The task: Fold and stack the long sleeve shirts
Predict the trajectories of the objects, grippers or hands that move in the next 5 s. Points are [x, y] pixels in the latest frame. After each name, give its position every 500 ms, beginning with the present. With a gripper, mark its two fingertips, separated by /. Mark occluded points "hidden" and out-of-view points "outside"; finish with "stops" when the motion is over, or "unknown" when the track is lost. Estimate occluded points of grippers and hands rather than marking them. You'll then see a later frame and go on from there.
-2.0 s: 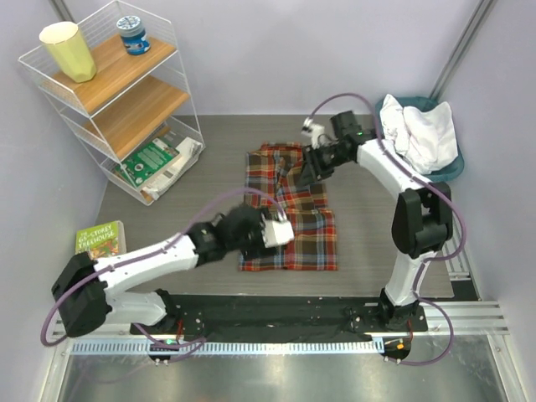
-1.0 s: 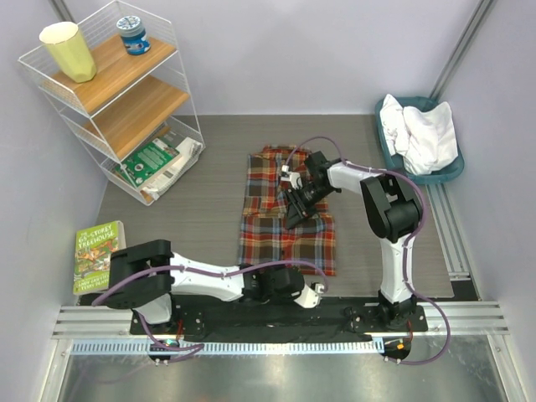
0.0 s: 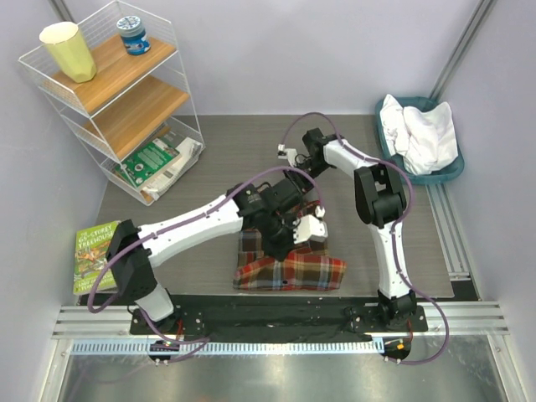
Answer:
red plaid shirt: [286, 249] [280, 235] [279, 231] [278, 229] [278, 229] [278, 224] [278, 211] [279, 218] [280, 226] stops
robot's left gripper: [284, 260]/[284, 260] [273, 212]/[273, 212] [276, 200]/[276, 202] [249, 160]/[257, 178] [235, 182]/[246, 193] [245, 194]/[246, 195] [247, 186]/[247, 186] [240, 207]/[240, 207] [240, 197]/[240, 197] [227, 195]/[239, 196] [219, 223]/[226, 220]
robot's right gripper: [287, 204]/[290, 203] [288, 206]/[290, 204] [290, 205]/[291, 204] [313, 169]/[323, 164] [312, 194]/[324, 186] [313, 200]/[313, 200] [310, 190]/[310, 190] [306, 198]/[306, 198] [312, 194]/[312, 194] [316, 200]/[321, 196] [299, 164]/[308, 157]

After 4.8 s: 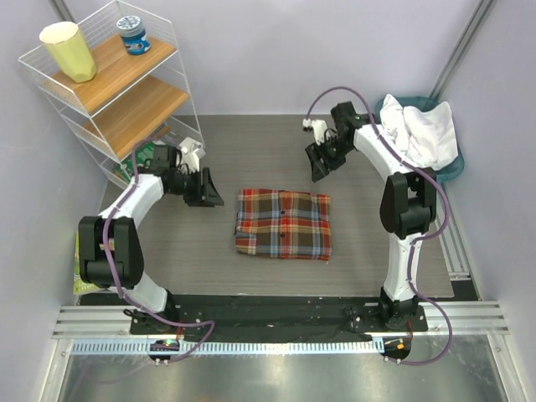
red plaid shirt: [283, 224] [283, 224] [283, 224] [283, 224] [283, 224] [282, 229] [283, 226] [284, 219] [285, 215] [286, 213] [287, 209]
robot's left gripper: [216, 205]/[224, 203] [223, 230]/[230, 225] [231, 234]/[238, 229] [234, 234]/[241, 229] [243, 232]/[243, 232] [238, 249]/[240, 248] [210, 224]/[220, 220] [248, 224]/[256, 221] [241, 196]/[256, 193] [262, 244]/[279, 236] [250, 238]/[264, 234]
robot's right gripper: [312, 181]/[322, 174] [271, 187]/[279, 180] [260, 185]/[269, 178] [253, 192]/[258, 188] [254, 188]/[254, 188] [255, 184]/[255, 184] [276, 165]/[285, 159] [291, 207]/[299, 208] [298, 184]/[310, 190] [283, 221]/[293, 232] [297, 210]/[309, 210]

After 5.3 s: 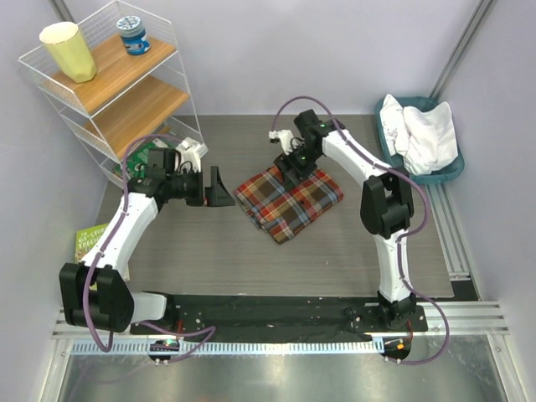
red plaid shirt: [289, 201] [291, 207] [294, 220] [296, 228] [296, 228] [296, 228] [258, 206] [208, 177] [225, 198] [243, 215] [247, 219]
robot's left gripper: [215, 201]/[235, 202] [186, 176]/[212, 175] [207, 225]/[226, 217] [242, 228]/[255, 218] [253, 226]/[264, 218] [265, 225]/[268, 223] [242, 214]/[243, 214] [204, 150]/[205, 151] [252, 211]/[252, 212] [286, 215]/[301, 235] [220, 214]/[227, 223]
robot's right gripper: [286, 192]/[296, 182] [258, 200]/[262, 195] [279, 248]/[279, 235] [279, 218]/[286, 211] [273, 221]/[281, 217] [273, 221]/[281, 217] [309, 192]/[323, 190] [329, 203]/[342, 203] [336, 209]/[349, 210] [336, 212]/[348, 214] [310, 217]/[319, 220]

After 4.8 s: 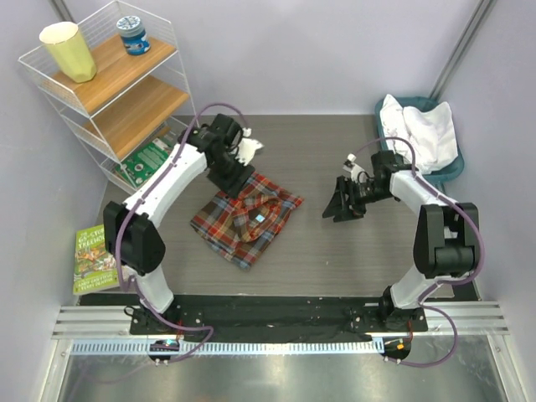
red plaid shirt: [247, 219] [248, 219] [257, 224] [260, 222] [273, 212] [278, 219] [319, 247] [322, 238] [323, 226] [323, 216] [362, 225]
robot's left gripper: [229, 190]/[239, 200] [238, 244]/[244, 253] [245, 194]/[258, 201] [214, 203]/[229, 207] [230, 212]/[242, 219] [247, 211]/[252, 213] [266, 217]/[281, 217] [225, 205]/[241, 201] [223, 205]/[239, 204] [219, 201]/[241, 201] [214, 200]/[237, 202]
robot's right gripper: [323, 216]/[333, 220] [310, 213]/[319, 218] [307, 208]/[317, 211] [300, 225]/[300, 225] [304, 184]/[312, 180] [310, 191]/[318, 188] [335, 210]/[345, 207] [338, 240]/[346, 234] [324, 190]/[331, 179] [308, 205]/[325, 196] [335, 230]/[351, 218]

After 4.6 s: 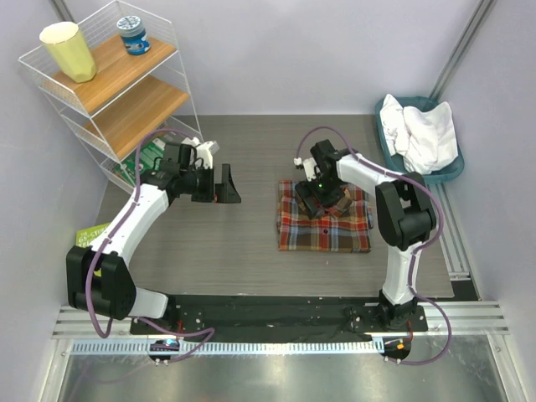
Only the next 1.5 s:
red plaid shirt: [323, 216] [378, 229] [417, 238] [425, 239]
robot's left gripper: [218, 199]/[240, 199] [214, 200]/[237, 203] [214, 198]/[237, 201] [206, 182]/[231, 188]
robot's right gripper: [311, 217]/[329, 207] [358, 235]/[375, 223] [413, 243]/[428, 230] [402, 184]/[423, 169]

